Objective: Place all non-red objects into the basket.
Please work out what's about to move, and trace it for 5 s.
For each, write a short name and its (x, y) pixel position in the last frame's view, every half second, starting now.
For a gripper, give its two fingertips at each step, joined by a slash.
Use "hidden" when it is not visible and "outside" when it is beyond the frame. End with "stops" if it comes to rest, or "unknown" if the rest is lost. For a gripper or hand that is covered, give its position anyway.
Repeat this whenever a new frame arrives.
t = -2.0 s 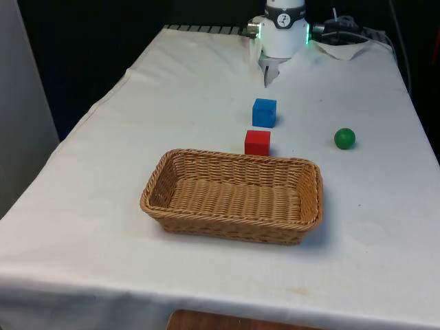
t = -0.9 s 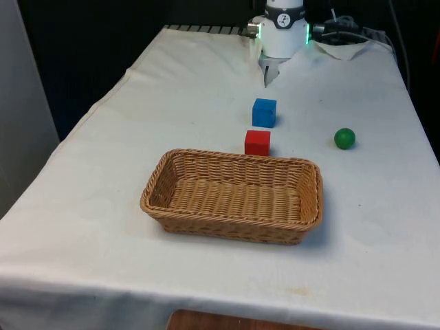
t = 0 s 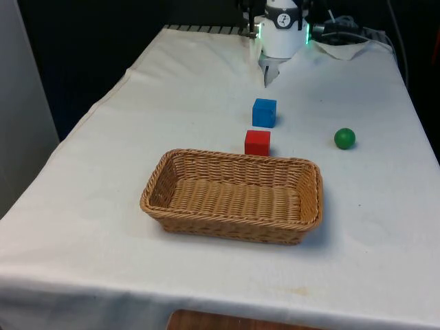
blue cube: (264, 113) (264, 113) (264, 113) (264, 113) (264, 113) (264, 113) (264, 113) (264, 113) (265, 111) (264, 99) (263, 86)
black two-finger gripper: (252, 32)/(300, 30) (252, 52)/(297, 52) (250, 72)/(293, 74) (251, 84)/(292, 86) (250, 96)/(290, 99) (247, 106)/(287, 111) (247, 112)/(284, 116) (248, 113)/(282, 117) (252, 113)/(277, 117) (252, 103)/(277, 105) (251, 90)/(277, 92)

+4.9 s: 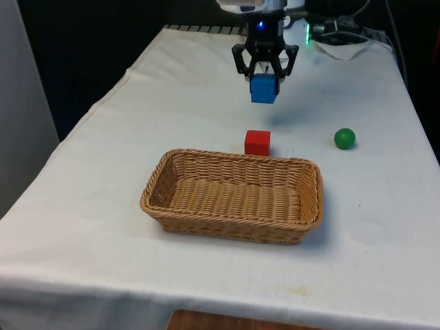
blue cube: (263, 89) (264, 76) (256, 78) (246, 99) (236, 121) (221, 143) (209, 161) (208, 171) (208, 181) stops
black two-finger gripper: (251, 92)/(277, 94) (251, 81)/(279, 82) (242, 82)/(271, 85) (231, 103)/(261, 107) (221, 124)/(251, 129) (206, 145)/(236, 152) (193, 160)/(227, 168) (188, 164)/(229, 174) (184, 168)/(232, 181) (193, 141)/(242, 152) (215, 122)/(265, 131)

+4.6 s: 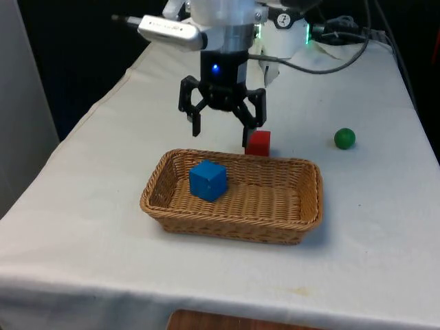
black two-finger gripper: (195, 135)/(244, 146) (220, 118)/(270, 128) (244, 101)/(296, 109) (268, 84)/(322, 90) (290, 78)/(343, 83) (305, 78)/(357, 81) (317, 88)/(368, 88) (327, 105)/(376, 105) (332, 120)/(379, 120) (332, 131)/(376, 131) (335, 133)/(370, 134)

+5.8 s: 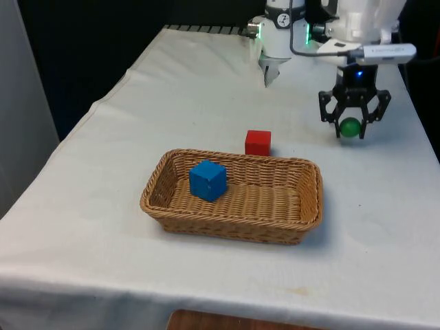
green ball: (350, 127) (348, 102) (350, 93) (346, 106) (323, 130) (296, 155) (273, 177) (268, 178) (263, 179) stops
black two-finger gripper: (338, 137)/(362, 138) (335, 113)/(360, 114) (337, 105)/(363, 106) (332, 118)/(360, 119) (310, 142)/(338, 144) (282, 166)/(310, 168) (259, 188)/(287, 190) (250, 174)/(287, 176) (241, 160)/(288, 162) (234, 138)/(288, 139) (232, 103)/(285, 102)

